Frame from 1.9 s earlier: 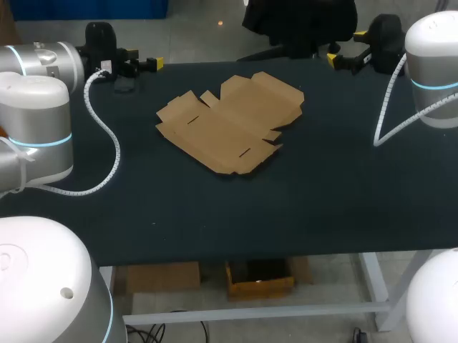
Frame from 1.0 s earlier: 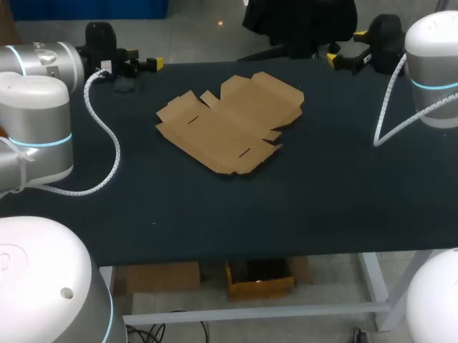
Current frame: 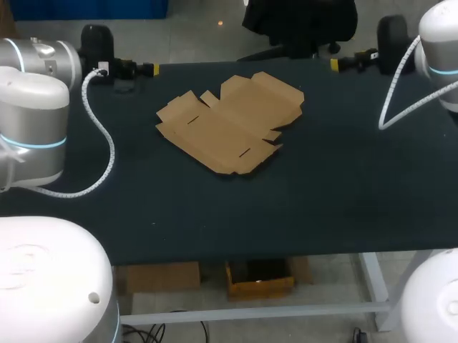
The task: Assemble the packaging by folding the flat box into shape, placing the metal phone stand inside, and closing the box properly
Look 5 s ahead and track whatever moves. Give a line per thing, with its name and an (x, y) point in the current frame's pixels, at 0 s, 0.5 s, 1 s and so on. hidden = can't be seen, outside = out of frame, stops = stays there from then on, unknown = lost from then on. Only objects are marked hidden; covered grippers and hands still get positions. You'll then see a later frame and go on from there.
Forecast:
robot's left gripper: (140, 65) (133, 82) (128, 94) (128, 94) (129, 99) (127, 107) (123, 110) (119, 113) (117, 112) (115, 113) (113, 115)
robot's right gripper: (349, 59) (355, 78) (357, 90) (357, 90) (350, 103) (337, 120) (313, 129) (301, 139) (288, 149) (281, 153) (280, 154)

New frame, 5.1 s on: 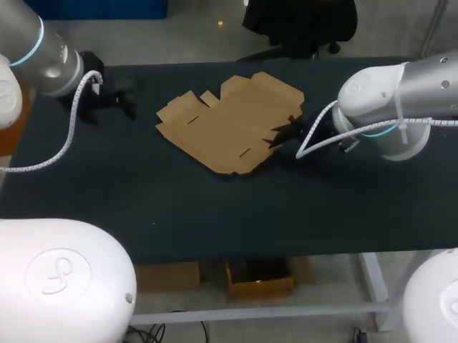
brown cardboard box: (230, 123) (230, 124) (232, 129) (239, 139) stops
robot's left gripper: (114, 115) (113, 116) (113, 116) (116, 117) (118, 118) (117, 119) (116, 118) (120, 120) (124, 122) (124, 125) (122, 127)
robot's right gripper: (279, 154) (278, 152) (288, 151) (301, 158) (312, 155) (323, 140) (329, 137) (319, 148) (315, 164) (295, 166) (286, 171)

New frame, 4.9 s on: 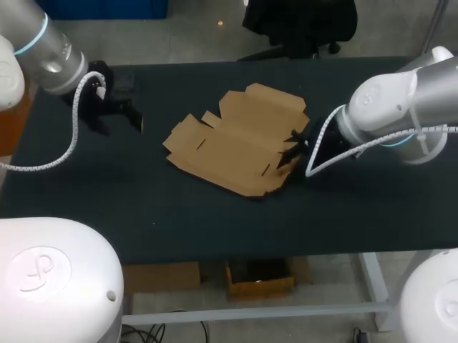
brown cardboard box: (240, 141) (238, 145) (241, 147) (241, 151) (241, 154) (241, 156) (241, 156) (241, 156) (241, 156) (239, 155) (242, 158)
robot's left gripper: (122, 127) (122, 128) (124, 127) (125, 127) (125, 127) (124, 128) (129, 136) (131, 143) (130, 139) (127, 138) (125, 138)
robot's right gripper: (287, 170) (292, 172) (304, 170) (304, 172) (314, 170) (328, 155) (331, 152) (322, 159) (312, 163) (304, 164) (306, 164)

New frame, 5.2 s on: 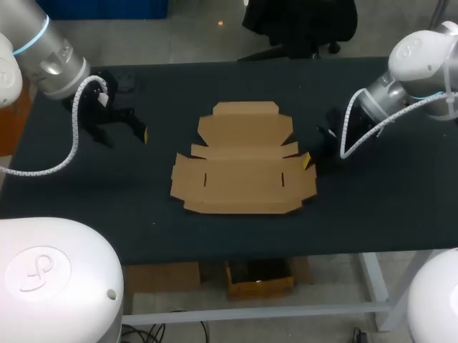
brown cardboard box: (244, 160) (246, 164) (249, 168) stops
robot's left gripper: (126, 138) (128, 139) (129, 139) (129, 139) (129, 140) (129, 132) (128, 129) (129, 129) (132, 131) (133, 130) (137, 132)
robot's right gripper: (310, 166) (316, 171) (317, 172) (319, 174) (317, 172) (334, 161) (354, 149) (349, 138) (345, 141) (345, 140) (333, 144)

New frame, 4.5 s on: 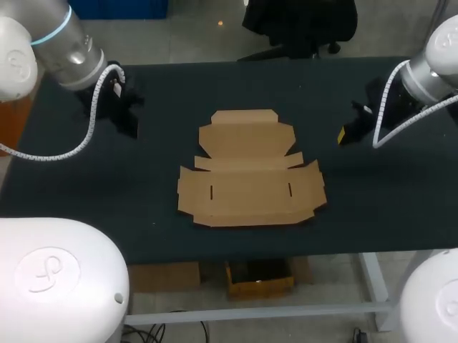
robot's left gripper: (133, 130) (137, 132) (148, 140) (158, 147) (166, 149) (169, 149) (175, 153) (182, 154) (186, 157) (187, 158) (188, 160)
robot's right gripper: (345, 140) (333, 144) (326, 148) (329, 153) (328, 153) (326, 151) (319, 148) (315, 150) (310, 150) (310, 154) (307, 156)

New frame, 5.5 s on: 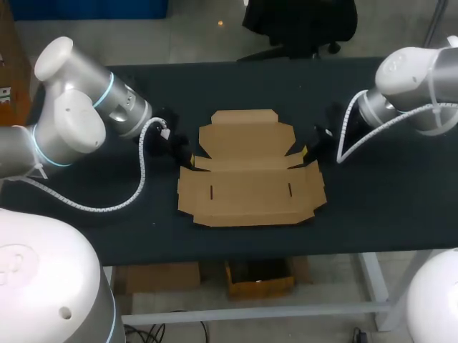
robot's left gripper: (190, 161) (192, 161) (194, 162) (197, 159) (203, 159) (206, 159) (209, 159) (212, 159) (215, 160) (215, 160) (217, 163)
robot's right gripper: (307, 157) (306, 157) (304, 158) (300, 156) (298, 157) (294, 156) (290, 155) (289, 156) (286, 157) (283, 158) (279, 161)

